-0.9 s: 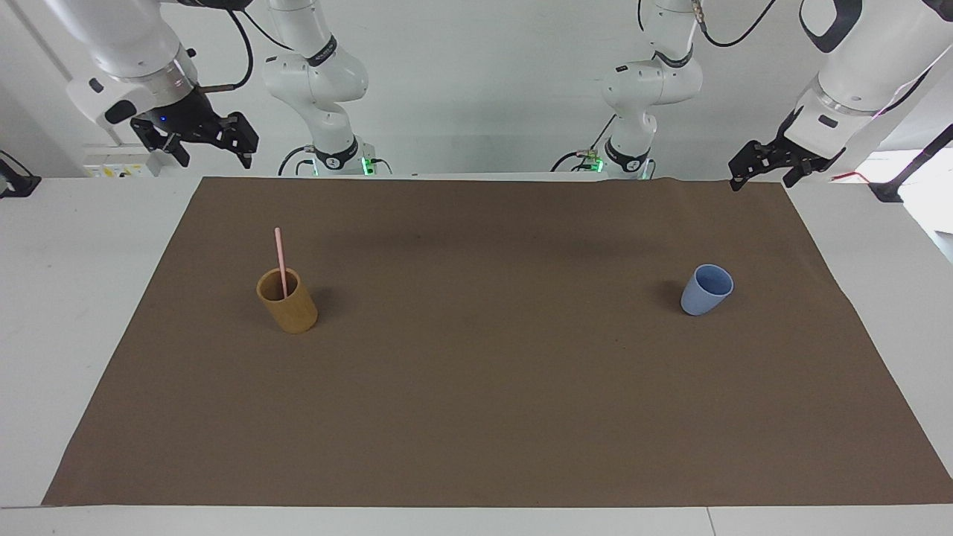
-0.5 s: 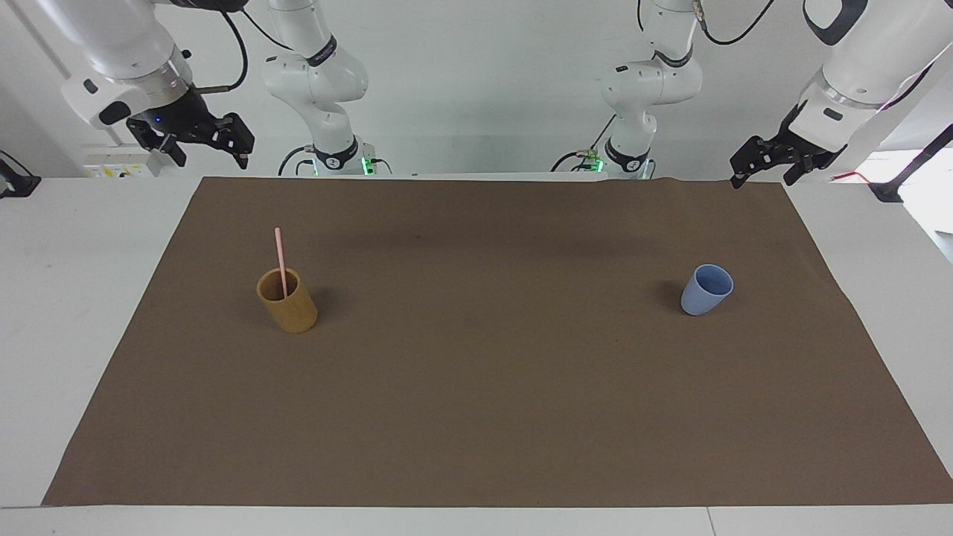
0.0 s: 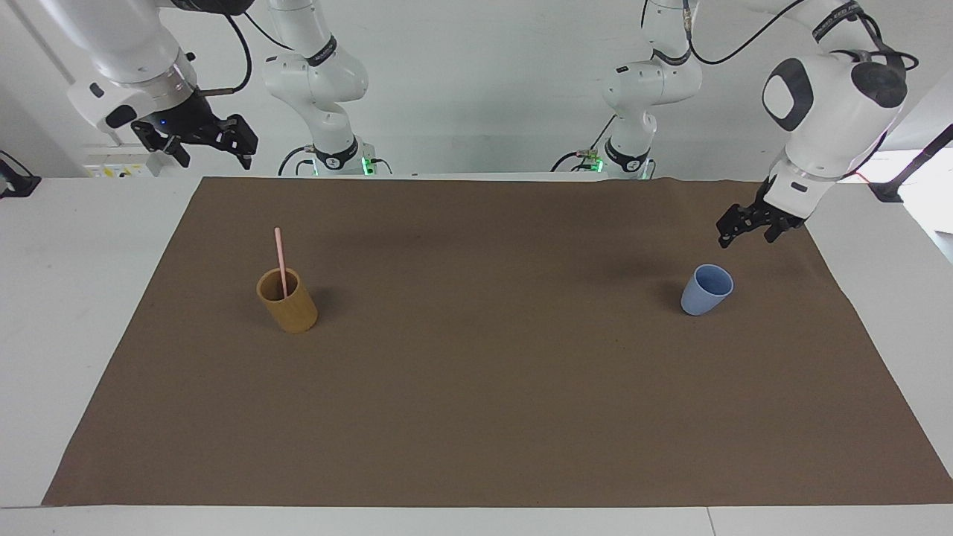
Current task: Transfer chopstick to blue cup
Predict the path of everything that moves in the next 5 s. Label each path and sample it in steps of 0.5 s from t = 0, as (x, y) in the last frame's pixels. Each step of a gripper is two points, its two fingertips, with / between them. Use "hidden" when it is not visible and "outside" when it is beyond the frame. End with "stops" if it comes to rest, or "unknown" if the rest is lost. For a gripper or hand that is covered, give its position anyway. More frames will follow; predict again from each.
pink chopstick: (283, 275) (283, 275) (283, 275) (283, 275) (283, 275) (285, 277) (279, 271) (298, 243) (471, 205) (524, 215) (530, 228)
blue cup: (706, 289) (706, 289) (702, 291) (585, 282) (534, 275) stops
robot's left gripper: (726, 241)/(769, 236) (708, 280)/(745, 274) (715, 285)/(722, 283) (609, 283)/(611, 282) (537, 268)/(543, 265) (530, 269)/(563, 255) (656, 246)/(695, 231) (755, 223)/(801, 215) (748, 224)/(794, 217) stops
robot's right gripper: (190, 163)/(246, 165) (197, 168)/(253, 169) (250, 232)/(297, 229) (265, 252)/(300, 249) (267, 256)/(298, 253) (279, 254)/(283, 253) (272, 245)/(276, 245) (283, 194)/(287, 193) (470, 156)/(474, 157) (540, 173)/(544, 173) (539, 183)/(543, 183)

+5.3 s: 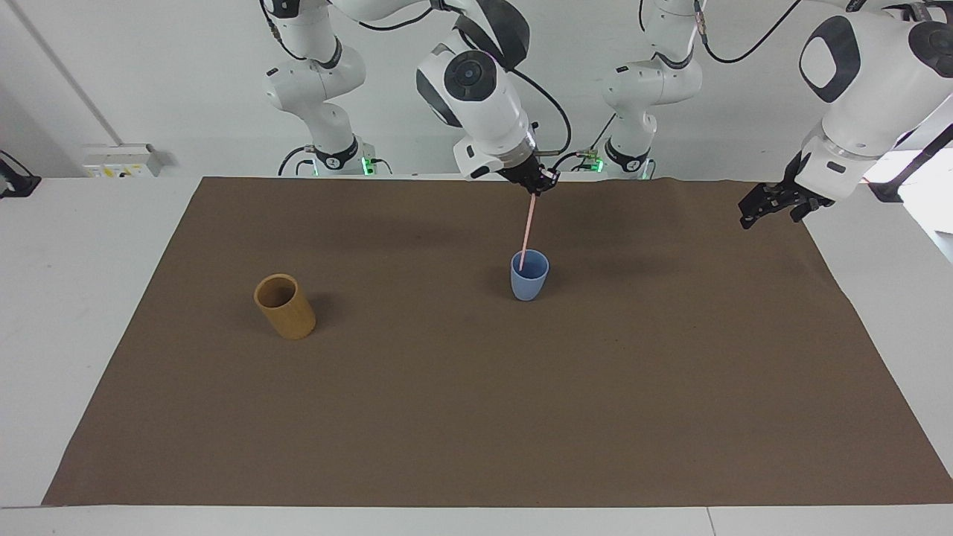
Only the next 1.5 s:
robot's right gripper: (535, 192)/(538, 193) (536, 193)/(539, 194) (488, 208)/(519, 217) (304, 216)/(351, 222)

